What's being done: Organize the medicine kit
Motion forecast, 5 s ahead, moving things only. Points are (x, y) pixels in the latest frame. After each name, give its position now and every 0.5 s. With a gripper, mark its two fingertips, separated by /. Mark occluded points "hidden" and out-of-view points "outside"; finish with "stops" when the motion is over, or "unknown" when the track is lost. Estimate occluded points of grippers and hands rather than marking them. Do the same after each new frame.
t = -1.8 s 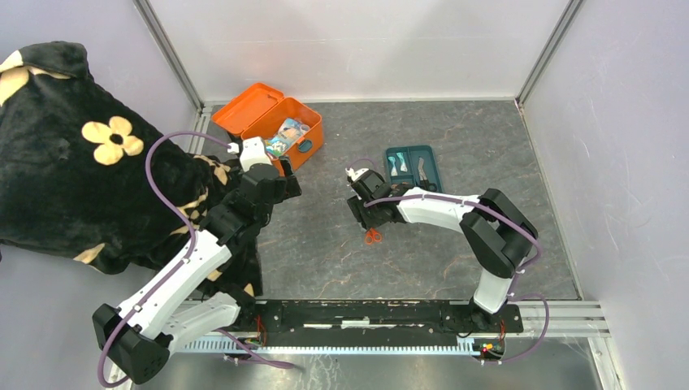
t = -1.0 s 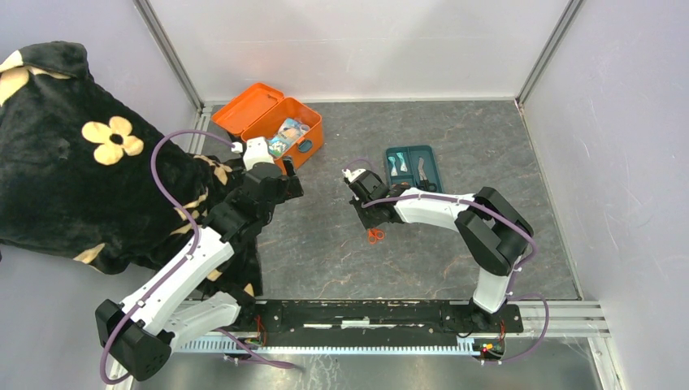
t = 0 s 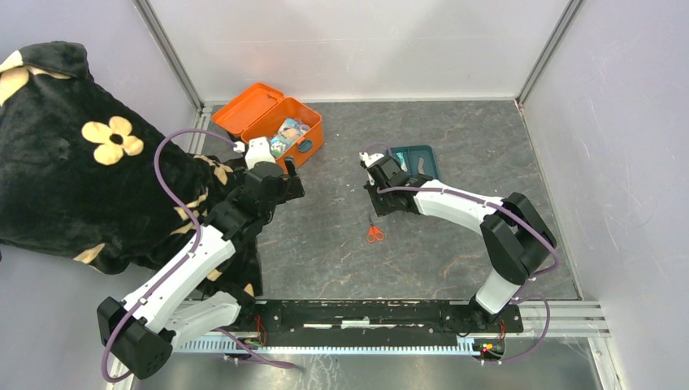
robot's left gripper: (265, 185)/(296, 178) (266, 185)/(297, 178) (266, 185)/(297, 178) (266, 185)/(297, 179) (311, 212)/(334, 210) (347, 217)/(360, 218) (361, 209)/(372, 210) (363, 216)/(372, 217) (367, 217)/(374, 218) stops
robot's right gripper: (377, 209)/(377, 209) (368, 225)/(376, 220) (370, 219)/(370, 219) (374, 207)/(374, 207) (374, 212)/(379, 210) (389, 218)/(393, 217) (413, 210)/(417, 210) (413, 214)/(418, 214) (414, 224)/(418, 224) (408, 233)/(413, 233) (390, 238)/(395, 239)

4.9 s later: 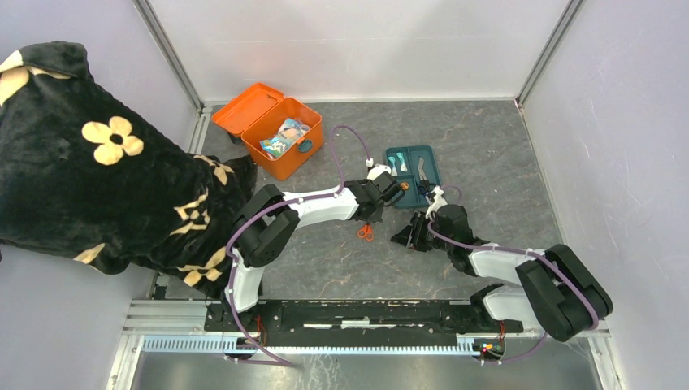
small orange-handled scissors: (367, 228) (371, 229) (371, 229) (371, 229) (371, 229) (372, 230) (386, 201) (409, 153) (422, 168) (427, 173) (428, 173)
robot's left gripper: (371, 217)/(371, 217) (377, 218)/(377, 218) (377, 218)/(377, 218) (377, 218)/(377, 218) (377, 218)/(377, 218) (377, 218)/(377, 218) (351, 184)/(374, 184) (319, 184)/(343, 184) (318, 185)/(343, 185) (315, 183)/(340, 183) (311, 181)/(337, 180)
robot's right gripper: (391, 239)/(396, 239) (388, 235)/(393, 237) (388, 237)/(393, 238) (378, 236)/(383, 238) (375, 233)/(377, 234) (375, 233)/(375, 233) (377, 225)/(377, 225) (416, 155)/(416, 155) (427, 166)/(428, 166) (432, 162)/(441, 160) (410, 173)/(417, 172)

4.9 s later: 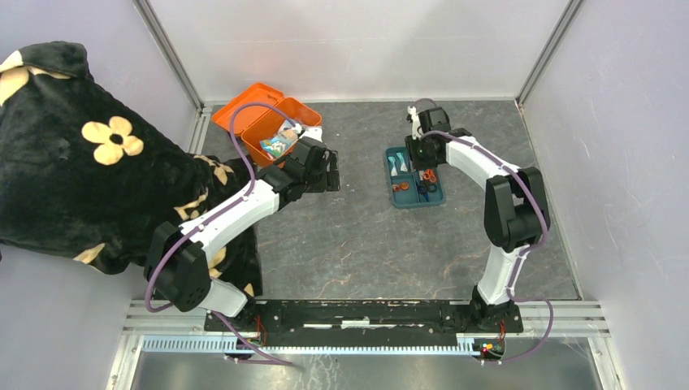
teal divided tray: (415, 177) (415, 178) (416, 180) (417, 184) (418, 189) (419, 194) (426, 195) (436, 192) (444, 191) stops
orange medicine box with hinged lid: (269, 129) (270, 129) (270, 129) (274, 132) (280, 137) (287, 142) (294, 146) (302, 151) (308, 154) (308, 154) (313, 168)
robot's left gripper: (312, 181)/(337, 180) (310, 180)/(335, 180) (294, 162)/(322, 162) (271, 127)/(301, 129) (271, 129)/(298, 134) (288, 143)/(314, 146) (327, 152)/(352, 157) (348, 146)/(373, 148) (344, 152)/(367, 156) (356, 158)/(363, 160) (362, 147)/(362, 147)
robot's right gripper: (411, 169)/(418, 168) (411, 177)/(415, 176) (412, 176)/(412, 176) (421, 196)/(421, 196) (419, 196)/(419, 196) (417, 197)/(417, 197) (418, 197)/(418, 197) (441, 192)/(441, 192) stops

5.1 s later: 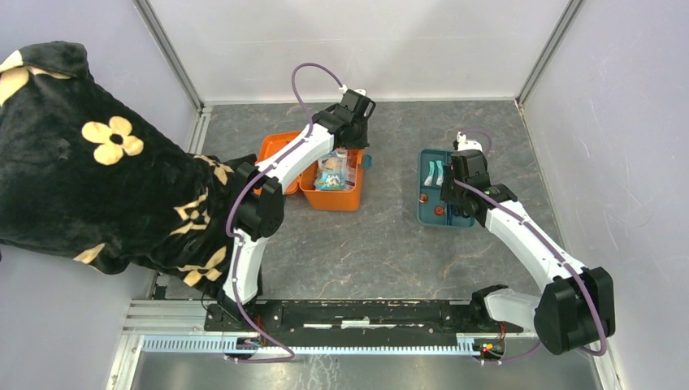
small orange-handled scissors: hidden (460, 200) (456, 192) (415, 173) (404, 161) (420, 156) (428, 160) (420, 148) (391, 140) (373, 146) (372, 149)
teal divided tray: (447, 189) (447, 188) (440, 181) (398, 163) (387, 151) (404, 145) (412, 149) (403, 139) (372, 134) (353, 141) (352, 146)
orange medicine box with hinged lid: (313, 170) (315, 170) (315, 170) (315, 170) (315, 170) (315, 170) (323, 168) (330, 167) stops
robot's left gripper: (363, 146)/(363, 146) (357, 147)/(377, 145) (343, 117)/(373, 114) (276, 144)/(310, 141) (292, 179)/(322, 177) (300, 181)/(328, 177) (316, 180)/(343, 178) (321, 173)/(349, 172) (278, 158)/(311, 152) (269, 164)/(302, 157) (268, 164)/(301, 157)
robot's right gripper: (445, 191)/(445, 191) (446, 191)/(446, 191) (438, 186)/(438, 186) (396, 155)/(396, 155) (373, 154)/(373, 154) (398, 149)/(398, 149) (411, 153)/(411, 153) (407, 143)/(407, 143) (368, 136)/(368, 136) (354, 143)/(354, 143) (350, 147)/(350, 147)

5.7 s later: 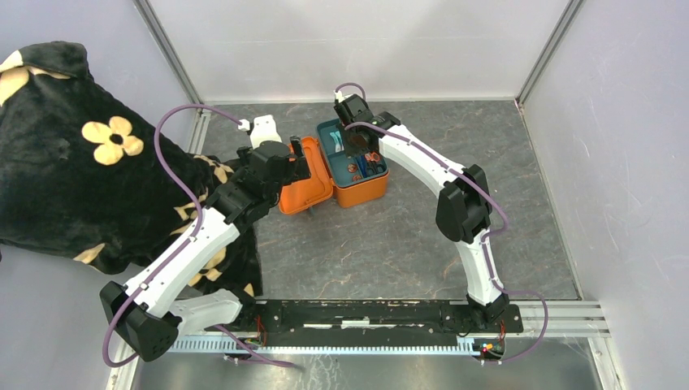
orange medicine box with hinged lid: (332, 167) (332, 167) (332, 170) (332, 173) (332, 175) (332, 175) (332, 175) (333, 171) (336, 167) (348, 161) (357, 161)
robot's left gripper: (269, 165)/(301, 159) (270, 166)/(303, 159) (273, 167)/(305, 161) (275, 170)/(308, 164) (270, 186)/(300, 178) (269, 209)/(291, 193) (285, 214)/(302, 199) (294, 205)/(309, 192) (289, 180)/(306, 168) (302, 139)/(321, 128) (344, 131)/(365, 125)
robot's right gripper: (353, 152)/(353, 152) (352, 152)/(352, 152) (353, 154)/(353, 154) (357, 162)/(357, 162) (353, 159)/(358, 157) (363, 140)/(378, 134) (383, 148)/(400, 144) (390, 151)/(407, 149) (416, 160)/(433, 161) (396, 174)/(409, 176) (388, 188)/(400, 191)

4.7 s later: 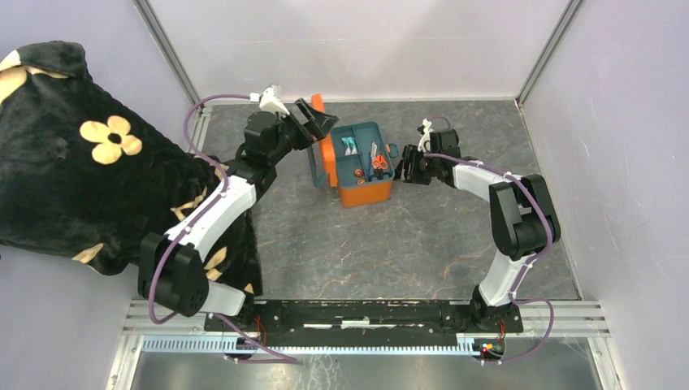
robot's left gripper: (317, 128)/(337, 119) (343, 128)/(365, 123) (354, 131)/(378, 130) (339, 145)/(363, 149) (327, 147)/(354, 154) (321, 150)/(349, 157) stops
robot's right gripper: (391, 178)/(403, 180) (395, 182)/(407, 185) (392, 188)/(403, 191) (389, 191)/(399, 194) (398, 170)/(412, 177) (391, 149)/(397, 158) (382, 150)/(388, 159) (373, 148)/(383, 156) stops

